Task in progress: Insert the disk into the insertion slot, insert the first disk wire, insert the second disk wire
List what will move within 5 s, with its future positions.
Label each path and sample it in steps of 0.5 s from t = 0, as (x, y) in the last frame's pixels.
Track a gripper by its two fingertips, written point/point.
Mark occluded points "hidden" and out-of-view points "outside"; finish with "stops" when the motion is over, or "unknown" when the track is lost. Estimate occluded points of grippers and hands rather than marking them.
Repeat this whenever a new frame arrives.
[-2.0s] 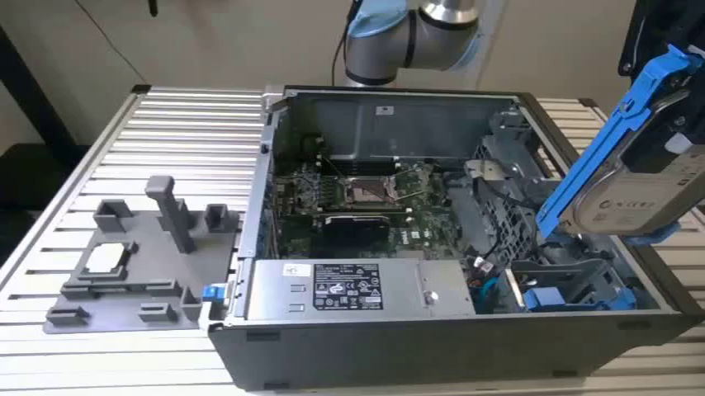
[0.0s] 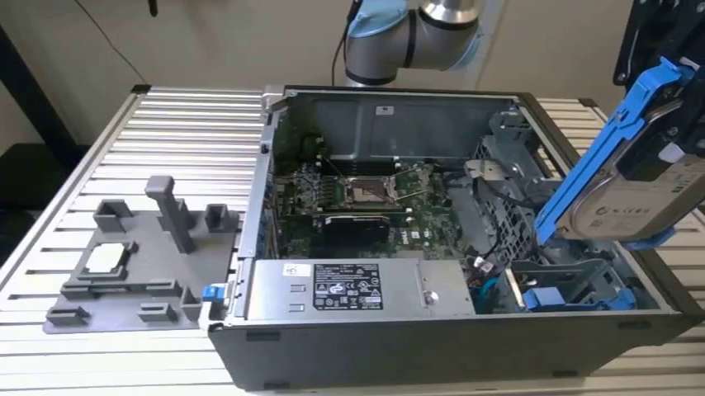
hard disk in blue caddy: (657, 163) (654, 167) (651, 170) (648, 174) (645, 178) (644, 181) (642, 185) (639, 189) (637, 192) (634, 193) (630, 195)
gripper: (611, 165)/(629, 186) (609, 169)/(626, 189) (607, 172)/(624, 193) (605, 175)/(622, 196) (603, 178)/(620, 199) (602, 181)/(619, 202) (601, 184)/(617, 205) (600, 188)/(616, 209) (599, 191)/(614, 212) (597, 193)/(612, 213) (592, 193)/(607, 213)

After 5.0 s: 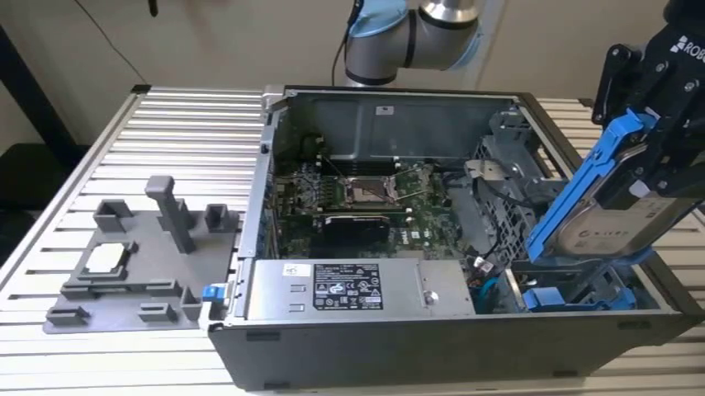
hard disk in blue caddy: (630, 195) (626, 197) (623, 201) (621, 204) (619, 208) (616, 212) (614, 214) (611, 218) (609, 221) stops
gripper: (592, 193)/(607, 213) (589, 195)/(604, 214) (587, 198)/(601, 217) (585, 201)/(599, 220) (583, 204)/(598, 223) (581, 207)/(596, 226) (580, 210)/(594, 229) (578, 213)/(592, 232) (576, 216)/(590, 235) (574, 218)/(588, 237) (573, 220)/(586, 239)

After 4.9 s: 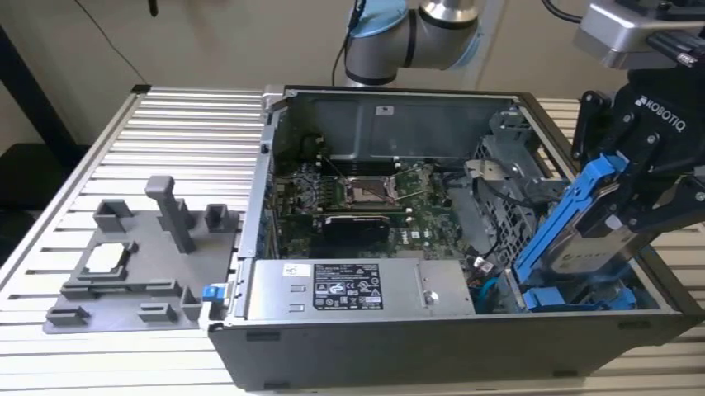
hard disk in blue caddy: (606, 224) (603, 227) (601, 230) (600, 231) (598, 234) (594, 238) (590, 241) (588, 244) (585, 247) (583, 250) (581, 253)
gripper: (573, 220)/(587, 239) (571, 222)/(585, 241) (570, 224)/(583, 243) (569, 226)/(582, 245) (566, 229)/(579, 248) (562, 231)/(575, 250) (558, 234)/(571, 253) (555, 238)/(566, 257) (552, 241)/(564, 260) stops

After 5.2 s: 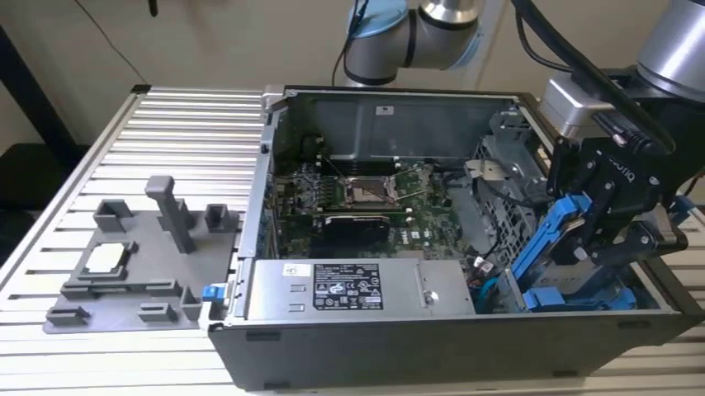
hard disk in blue caddy: (579, 254) (579, 254) (575, 263) (563, 286) (554, 304) stops
gripper: (550, 245)/(561, 264) (549, 245)/(561, 264) (549, 244)/(562, 265) (547, 240)/(565, 269) (547, 239)/(565, 269) (549, 239)/(567, 269) (552, 238)/(570, 268) (556, 237)/(575, 267) (559, 236)/(578, 265) (562, 234)/(581, 263) (567, 232)/(586, 260)

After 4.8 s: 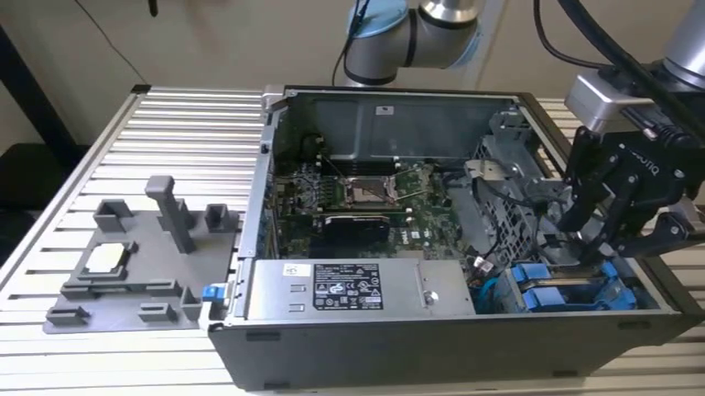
gripper: (565, 232)/(584, 261) (569, 230)/(589, 259) (575, 227)/(594, 256) (580, 224)/(600, 253) (586, 222)/(606, 250) (592, 220)/(612, 248) (596, 218)/(616, 246) (599, 215)/(619, 243) stops

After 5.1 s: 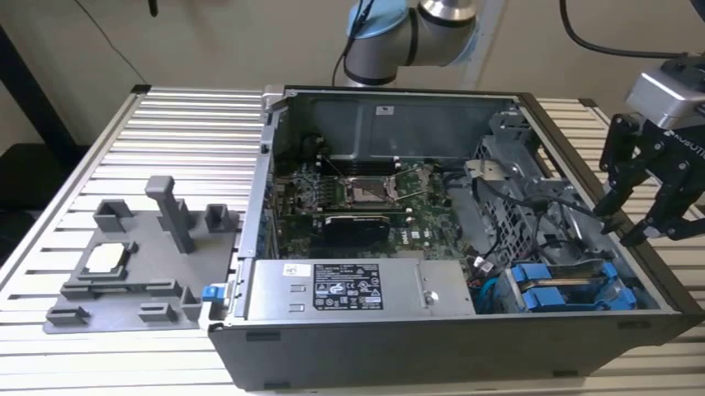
gripper: (600, 216)/(624, 243) (600, 213)/(623, 240) (602, 213)/(626, 239) (601, 212)/(625, 239) (598, 212)/(622, 239) (599, 213)/(622, 239) (604, 220)/(615, 233) (606, 223)/(612, 230) (606, 223)/(612, 230) (605, 226)/(612, 233) (602, 230)/(609, 237)

